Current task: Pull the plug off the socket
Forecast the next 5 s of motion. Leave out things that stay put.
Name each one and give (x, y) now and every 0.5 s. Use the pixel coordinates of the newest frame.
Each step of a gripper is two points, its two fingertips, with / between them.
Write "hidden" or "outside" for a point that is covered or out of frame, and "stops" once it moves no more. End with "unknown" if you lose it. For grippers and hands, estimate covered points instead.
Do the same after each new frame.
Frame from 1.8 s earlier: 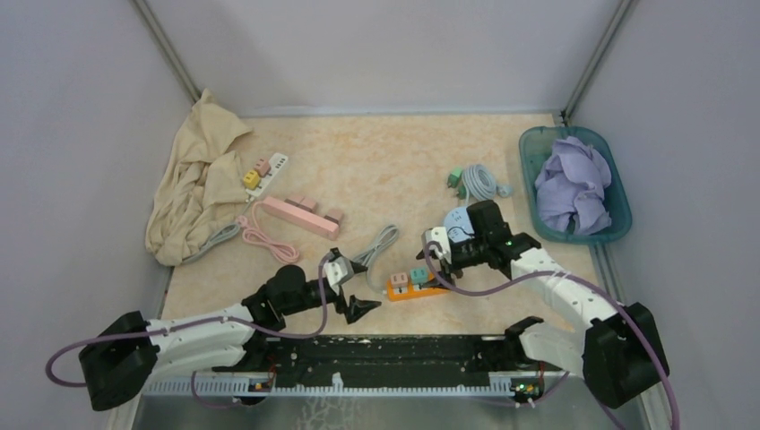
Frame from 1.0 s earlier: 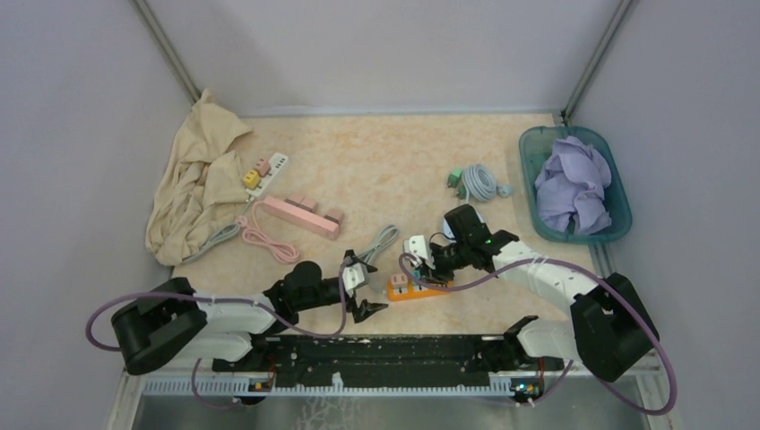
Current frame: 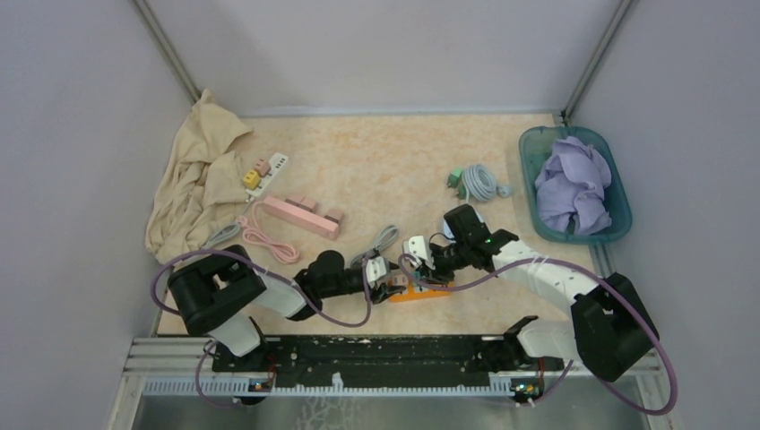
robot's right gripper: (417, 282)/(415, 273) (417, 283)/(415, 273) (419, 280)/(418, 271) (418, 284)/(416, 275) (417, 279)/(416, 270) (422, 278)/(421, 269) (442, 237)/(445, 229) (469, 201)/(476, 196) (490, 197)/(499, 195) (490, 213)/(505, 210) (485, 205)/(507, 199)

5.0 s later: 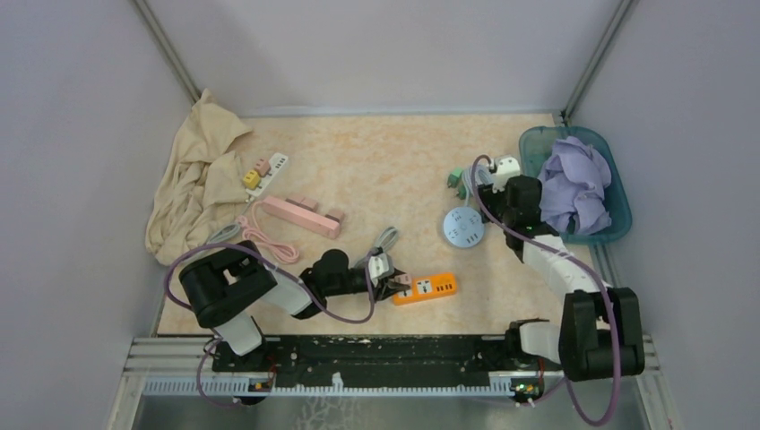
robot's left gripper: (407, 278)/(410, 287) (400, 274)/(407, 302) (387, 263)/(397, 295) (366, 263)/(380, 295) (358, 263)/(376, 291) (366, 273)/(380, 304) (387, 278)/(394, 311) (395, 279)/(402, 307) (400, 282)/(406, 306) (402, 285)/(407, 303) (405, 286)/(409, 304)
robot's right gripper: (484, 204)/(506, 199) (446, 240)/(458, 220) (434, 282)/(432, 252) (414, 293)/(408, 263) (406, 301)/(401, 277) (401, 289)/(400, 280) stops

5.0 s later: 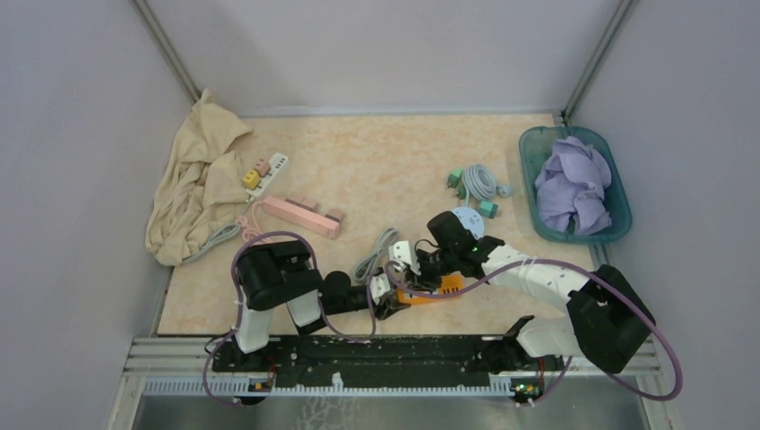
pink cube plug: (407, 279) (408, 278) (423, 264) hidden hidden hidden (503, 228) stops
robot's left gripper: (405, 286)/(410, 304) (405, 285)/(409, 302) (405, 285)/(410, 302) (408, 284)/(413, 301) (409, 285)/(414, 302) (409, 286)/(414, 302) (410, 285)/(415, 301) (412, 273)/(420, 298) (411, 256)/(423, 285) (409, 255)/(428, 279) (411, 271)/(429, 297)
robot's right gripper: (406, 288)/(405, 279) (406, 290)/(404, 280) (420, 269)/(419, 260) (454, 215)/(460, 207) (497, 205)/(506, 203) (507, 215)/(516, 213) (502, 212)/(524, 210) (475, 207)/(494, 195) (457, 227)/(469, 207) (460, 225)/(474, 205) (463, 222)/(479, 204)

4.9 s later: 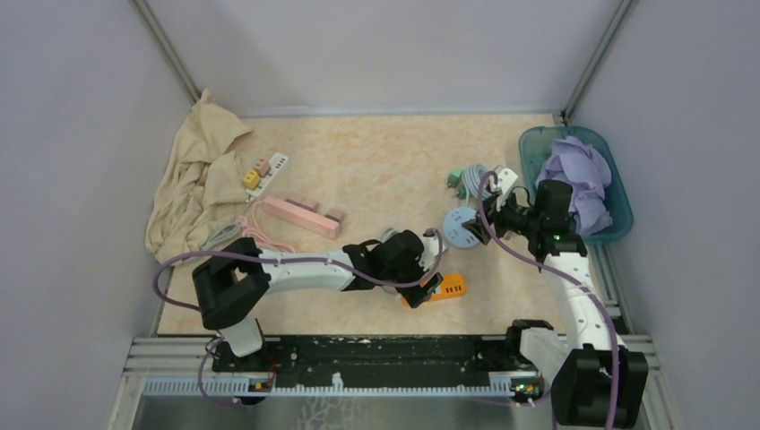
orange power strip: (432, 290) (432, 285) (427, 250) (422, 216) (421, 189) (427, 183) (434, 177) stops
robot's left gripper: (410, 270)/(428, 295) (412, 277)/(427, 299) (411, 275)/(422, 289) (386, 232)/(401, 241) (411, 183)/(427, 183) (424, 179)/(439, 177) (425, 173)/(445, 170) (383, 181)/(411, 186) (332, 228)/(359, 233) (318, 243)/(346, 241) (312, 247)/(341, 243)

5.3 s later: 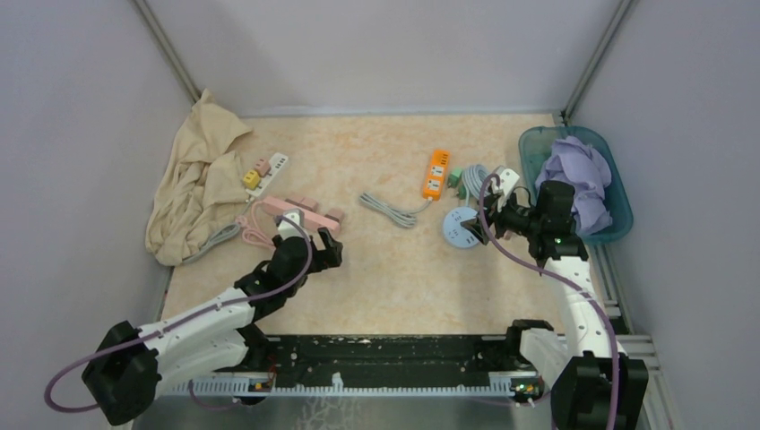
pink power strip with plugs: (302, 217) (302, 217) (302, 217) (302, 217) (302, 217) (302, 217) (301, 216) (314, 224) (343, 229) (378, 234) (395, 240)
robot's left gripper: (310, 248)/(340, 243) (302, 240)/(327, 225) (302, 240)/(318, 218) (303, 236)/(318, 214) (304, 229)/(320, 208) (304, 232)/(319, 214) (308, 227)/(315, 218) (312, 236)/(320, 229) (342, 246)/(348, 244) (374, 253)/(378, 255) (386, 257)/(391, 257)
robot's right gripper: (462, 221)/(477, 202) (461, 222)/(476, 202) (461, 222)/(476, 202) (461, 222)/(476, 202) (461, 222)/(476, 202) (461, 222)/(476, 202) (461, 222)/(476, 202) (461, 222)/(476, 202) (451, 236)/(461, 214) (426, 262)/(429, 238) (413, 249)/(421, 238)

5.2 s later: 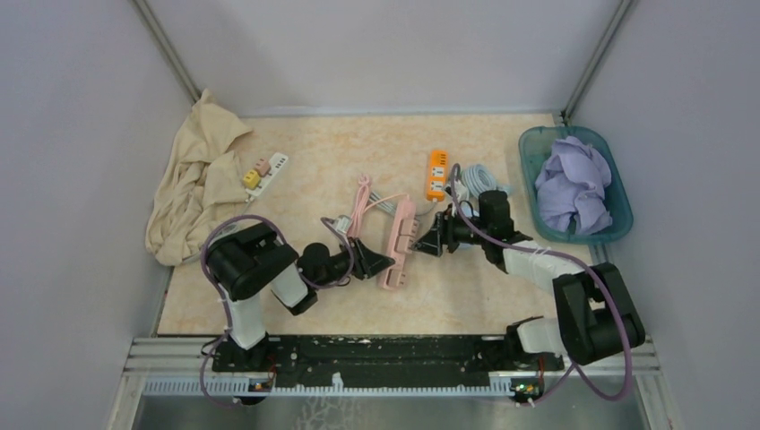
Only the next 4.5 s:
pink power strip with plugs: (399, 242) (407, 245) (407, 243) (408, 246) (414, 250) (420, 252) (420, 255) stops
robot's left gripper: (390, 259)/(394, 260) (403, 262)/(407, 263) (402, 259)/(410, 260) (382, 250)/(399, 258) (364, 238)/(380, 240) (379, 242)/(394, 239) (391, 235)/(401, 233) (394, 235)/(399, 233) stops
robot's right gripper: (411, 246)/(421, 239) (406, 241)/(416, 238) (408, 239)/(415, 237) (408, 243)/(413, 238) (415, 251)/(419, 243) (415, 259)/(417, 249) (413, 261)/(415, 252) (411, 271)/(414, 248) (408, 264)/(411, 245) (408, 255)/(410, 246)

